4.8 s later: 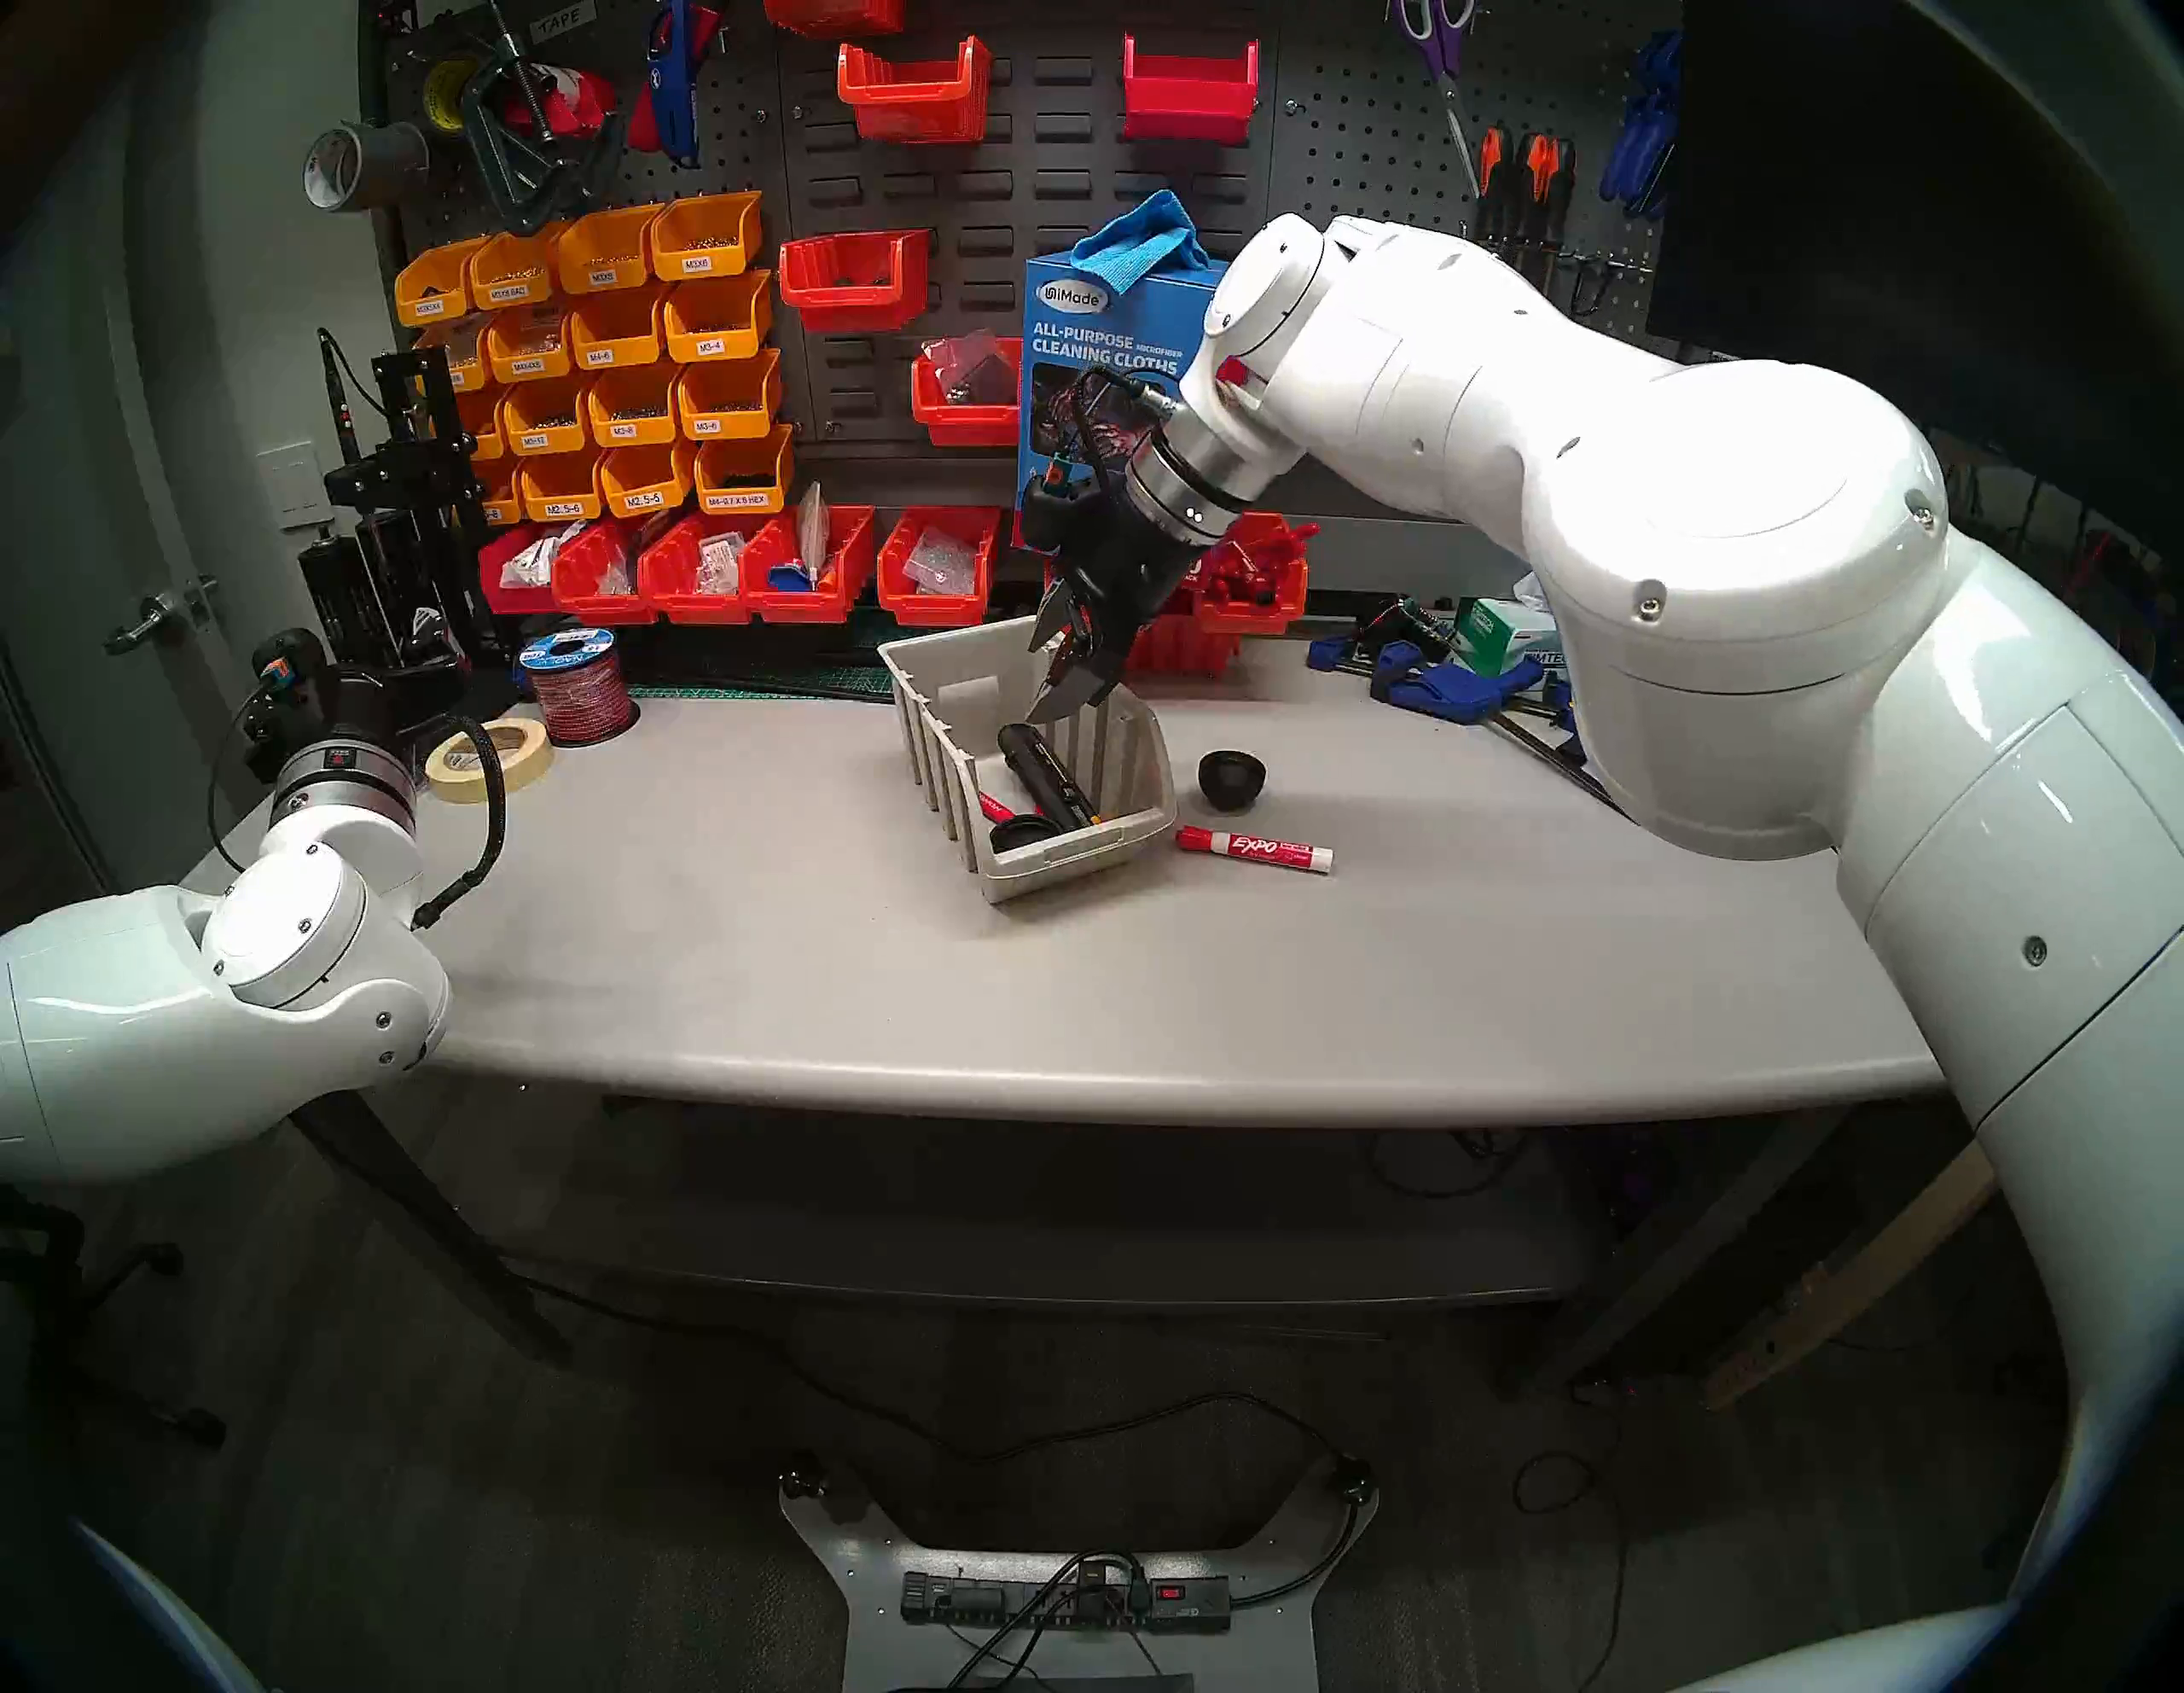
robot's right gripper: (1064, 612)/(1064, 678) (1069, 651)/(1076, 720) (1044, 700)/(1058, 771) (1004, 728)/(1021, 796) (1013, 724)/(1033, 804) (1029, 667)/(1052, 746) (1064, 691)/(1085, 763) (1059, 692)/(1076, 760) (1034, 700)/(1045, 755) (1026, 699)/(1032, 746) (991, 664)/(979, 705)

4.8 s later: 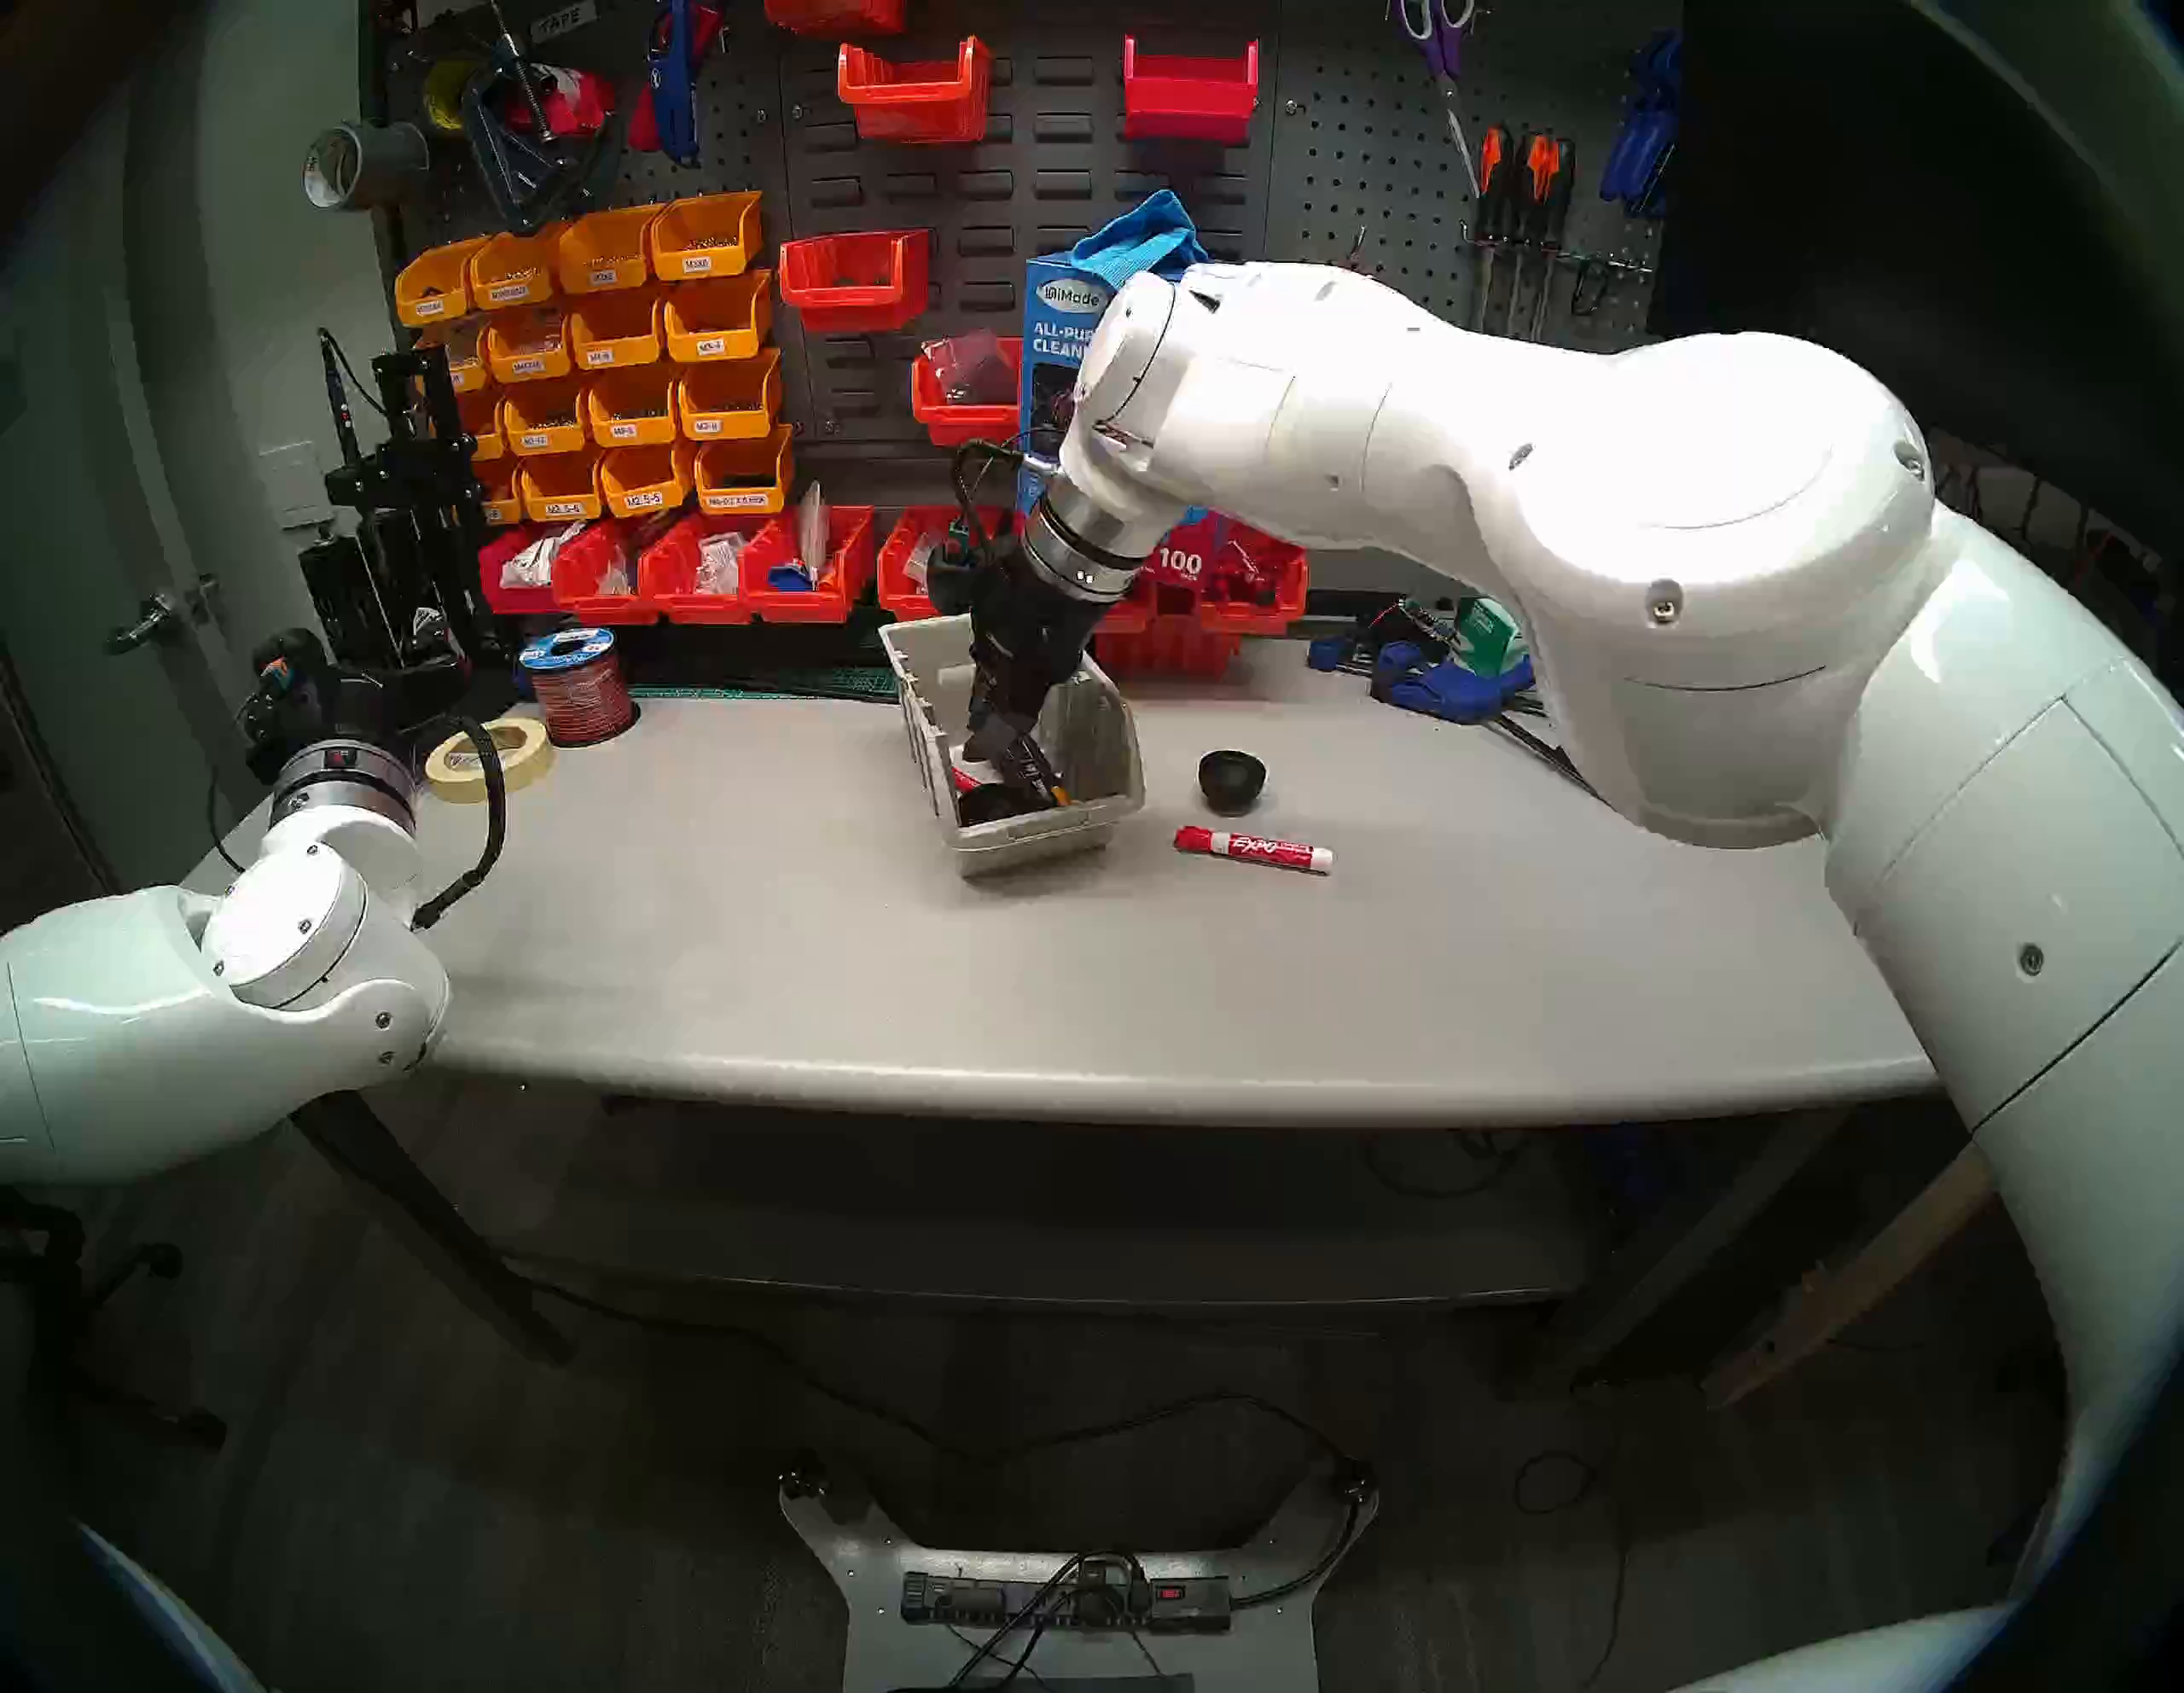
grey storage box: (1014, 741) (1014, 741) (1027, 741) (1037, 741) (1037, 741) (1046, 741) stops
black-handled tool: (1020, 765) (1020, 765) (1031, 765) (1041, 765) (1041, 765) (1049, 765) stops
robot's right gripper: (994, 675)/(988, 717) (1009, 706)/(989, 746) (1040, 716)/(1020, 762) (1055, 710)/(1034, 761) (1059, 693)/(1034, 747) (1071, 716)/(1045, 770) (1077, 710)/(1051, 769) (1104, 716)/(1081, 780) (1105, 706)/(1080, 770) (1103, 717)/(1075, 778) (1096, 730)/(1066, 791)

